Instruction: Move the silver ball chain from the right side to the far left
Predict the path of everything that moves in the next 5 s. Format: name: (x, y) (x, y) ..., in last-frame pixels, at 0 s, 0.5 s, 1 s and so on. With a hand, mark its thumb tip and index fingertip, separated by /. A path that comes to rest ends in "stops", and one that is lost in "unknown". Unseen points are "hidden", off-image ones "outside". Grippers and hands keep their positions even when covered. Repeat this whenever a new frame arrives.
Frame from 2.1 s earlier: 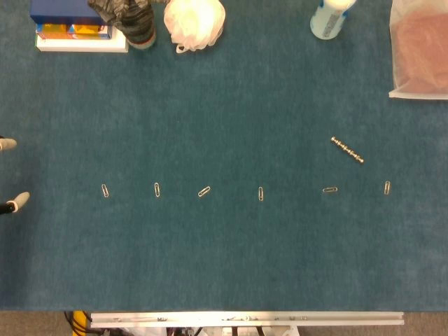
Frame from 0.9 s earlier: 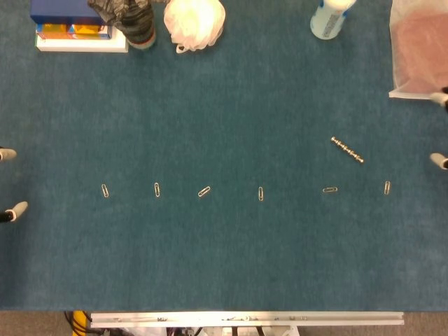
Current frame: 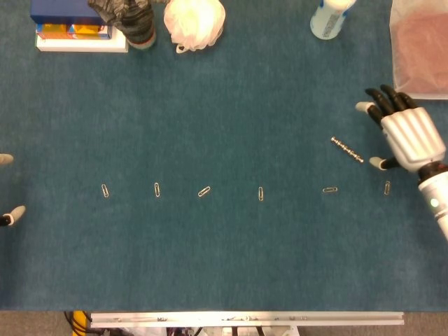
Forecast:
silver ball chain: (347, 150) (347, 150) (347, 150) (347, 150) (350, 144) (352, 140) (353, 138) stops
left robot hand: (25, 207)/(13, 159) (22, 211)/(9, 163) (20, 213)/(7, 165) (17, 213)/(2, 165) stops
right robot hand: (370, 160)/(356, 106) (355, 164)/(337, 111) (346, 165)/(325, 107) (350, 166)/(330, 108) (360, 153)/(342, 93) (363, 149)/(346, 88) (370, 139)/(356, 79) (366, 134)/(356, 83) (364, 137)/(356, 112) (365, 139)/(357, 122) (369, 139)/(362, 126)

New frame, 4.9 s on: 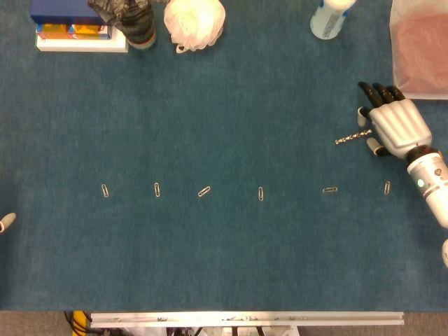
silver ball chain: (354, 136) (354, 136) (354, 136) (354, 136) (354, 138) (352, 136) (366, 140) (395, 168) (408, 184) (393, 165) (350, 136)
metal paper clip: (387, 188) (387, 188) (387, 188) (387, 188) (387, 188) (387, 188) (387, 188) (387, 188) (390, 188) (374, 168) (333, 141)
left robot hand: (15, 214)/(0, 167) (15, 216)/(0, 169) (14, 217)/(0, 169) (13, 218)/(0, 170) (13, 218)/(0, 170) (13, 217)/(0, 170) (18, 214)/(4, 168) (25, 208)/(11, 162) (26, 204)/(11, 158) (25, 205)/(11, 159) (26, 203)/(14, 156)
right robot hand: (368, 139)/(361, 125) (371, 139)/(367, 129) (368, 137)/(364, 127) (365, 137)/(362, 129) (364, 138)/(362, 132) (363, 137)/(363, 131) (377, 141)/(377, 135) (407, 168)/(406, 162) (420, 186)/(419, 179) (404, 167)/(403, 160) (361, 137)/(361, 131)

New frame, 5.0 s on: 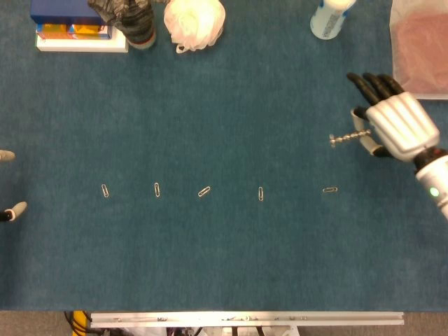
silver ball chain: (350, 136) (298, 121) (248, 112) (206, 111) (173, 114) (153, 120) (155, 134) stops
metal paper clip: (333, 141) (282, 127) (233, 118) (193, 119) (163, 121) (148, 128) (166, 145) stops
left robot hand: (26, 203)/(14, 156) (17, 200)/(5, 151) (13, 204)/(3, 156) (8, 208)/(1, 160) (2, 213)/(0, 166) (0, 216)/(0, 168) (3, 213)/(0, 165) (21, 194)/(14, 151) (64, 151)/(75, 130) (97, 138)/(112, 120) (111, 139)/(129, 113)
right robot hand: (361, 137)/(361, 131) (308, 121)/(307, 116) (258, 111)/(255, 106) (214, 109)/(211, 104) (180, 113)/(177, 108) (162, 119)/(150, 103) (189, 129)/(143, 71) (274, 117)/(239, 52) (388, 107)/(378, 31) (434, 106)/(433, 26) outside

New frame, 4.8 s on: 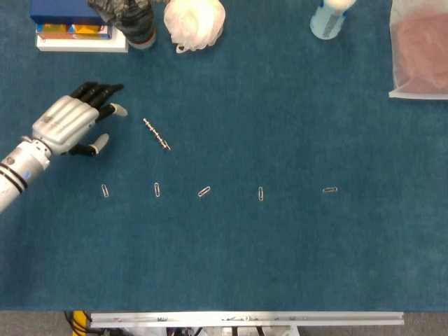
left robot hand: (107, 135)/(126, 114) (117, 144)/(134, 111) (127, 141)/(138, 116) (139, 135)/(148, 116) (141, 133)/(150, 116) (144, 130)/(151, 116) (144, 129)/(151, 117) (144, 129)/(150, 119) (145, 130)/(151, 120) (144, 131)/(149, 121) (141, 131)/(146, 122)

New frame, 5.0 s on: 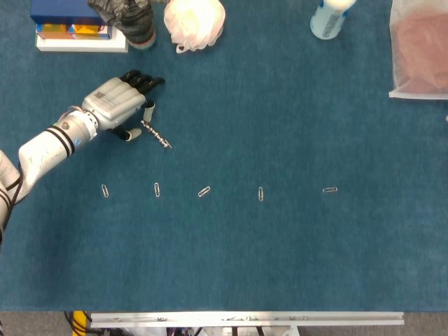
silver ball chain: (155, 134) (154, 134) (153, 135) (152, 136) (152, 136) (152, 135) (151, 139) stops
left robot hand: (141, 131)/(146, 122) (141, 126)/(145, 123) (133, 130)/(137, 126) (127, 133)/(132, 127) (131, 131)/(138, 125) (130, 132)/(139, 126) (127, 137)/(136, 131) (126, 144)/(133, 134) (130, 146)/(132, 135) (135, 145)/(135, 135) (139, 147)/(139, 135)

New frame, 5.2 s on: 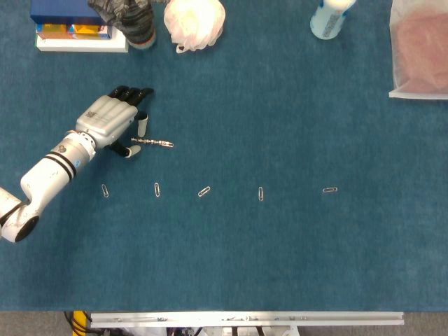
silver ball chain: (150, 141) (150, 141) (150, 141) (150, 141) (150, 140) (149, 140) (144, 141) (137, 148) (118, 166) (104, 183) (97, 192)
metal paper clip: (167, 144) (167, 144) (167, 144) (167, 144) (167, 141) (166, 139) (162, 139) (156, 146) (139, 163) (124, 179) (117, 188)
left robot hand: (140, 148)/(141, 136) (141, 147)/(141, 136) (143, 147)/(142, 137) (144, 147)/(143, 137) (145, 144)/(142, 138) (143, 143)/(140, 138) (138, 144)/(136, 139) (131, 152)/(128, 146) (113, 171)/(109, 166) (99, 187)/(95, 182) (93, 197)/(88, 192)

